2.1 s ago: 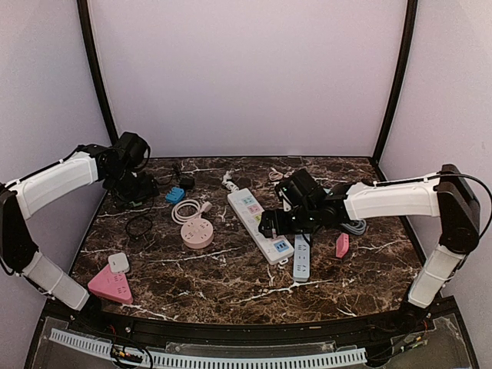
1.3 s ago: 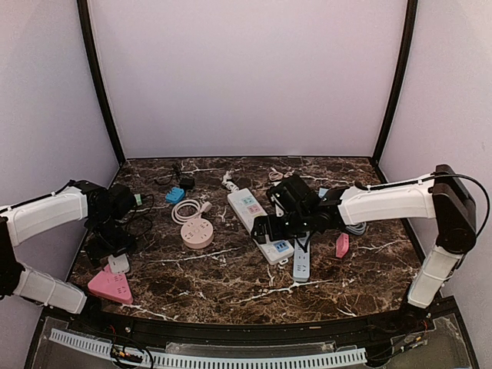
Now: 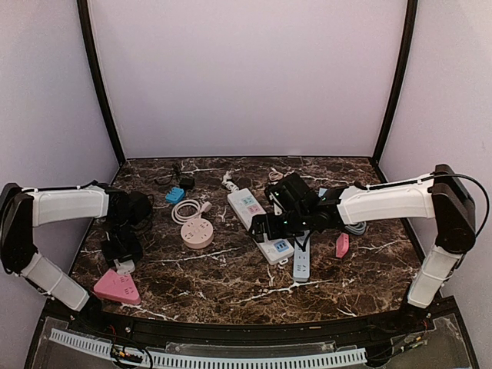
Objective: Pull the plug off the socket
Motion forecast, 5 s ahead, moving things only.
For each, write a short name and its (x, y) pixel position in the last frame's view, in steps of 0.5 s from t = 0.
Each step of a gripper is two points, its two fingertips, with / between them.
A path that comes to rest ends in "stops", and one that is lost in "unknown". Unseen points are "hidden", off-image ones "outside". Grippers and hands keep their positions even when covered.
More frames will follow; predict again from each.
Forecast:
white square plug: (125, 264) (164, 257) (200, 259) (206, 260) stops
pink triangular socket: (118, 286) (156, 279) (189, 281) (194, 283) (194, 283) (194, 283) (194, 283) (193, 283) (193, 283) (194, 284) (198, 284)
robot's left gripper: (116, 269)/(133, 263) (156, 260)/(174, 254) (195, 264)/(218, 258) (182, 257)/(213, 248) (151, 270)/(175, 259) (171, 274)/(193, 266) (173, 279)/(194, 273) (174, 278)/(194, 273) (175, 278)/(194, 273) (179, 276)/(194, 272) (183, 275)/(196, 272)
robot's right gripper: (250, 233)/(278, 230) (247, 234)/(276, 231) (244, 238)/(272, 236) (238, 243)/(264, 241) (211, 255)/(231, 253) (203, 261)/(218, 263) (205, 262)/(214, 263) (205, 261)/(211, 262) (201, 258)/(207, 259) (201, 261)/(205, 262) (205, 260)/(208, 261)

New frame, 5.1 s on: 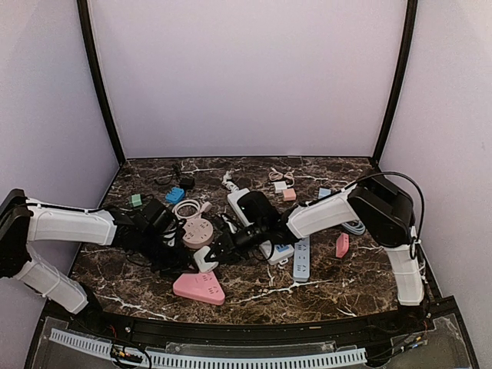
white square plug: (205, 259) (210, 257) (213, 257) (213, 250) (222, 235) (238, 218) (291, 189) (333, 171) (349, 184) (357, 191) (358, 195)
robot's left gripper: (185, 275)/(197, 272) (188, 275)/(201, 271) (189, 275)/(202, 271) (191, 273)/(204, 269) (191, 273)/(204, 268) (185, 254)/(200, 250) (198, 223)/(213, 219) (206, 217)/(222, 213) (209, 221)/(224, 217) stops
robot's right gripper: (207, 259)/(210, 261) (212, 257)/(214, 259) (213, 257)/(216, 259) (216, 255)/(219, 257) (217, 241)/(219, 243) (237, 219)/(240, 220) (303, 180)/(306, 182) (332, 174)/(334, 177) (349, 184)/(351, 187) (357, 188)/(359, 193) (356, 181)/(368, 199)

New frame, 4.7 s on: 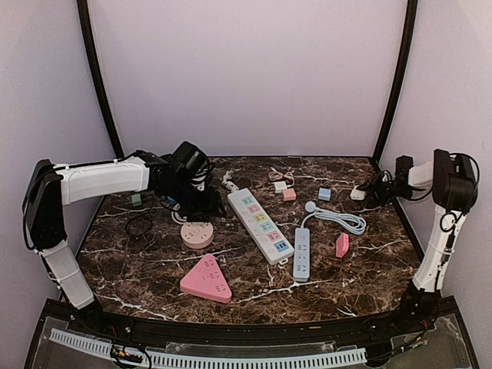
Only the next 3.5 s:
robot's left gripper: (211, 220)/(226, 215) (209, 218)/(225, 214) (188, 188)/(215, 180) (142, 171)/(169, 160) (122, 189)/(147, 179) (98, 191)/(124, 182) (110, 196)/(136, 193) (114, 188)/(140, 187)
robot's right gripper: (357, 188)/(361, 196) (356, 177)/(370, 195) (347, 167)/(368, 178) (358, 165)/(383, 170) (368, 181)/(393, 184) (360, 184)/(385, 182) stops

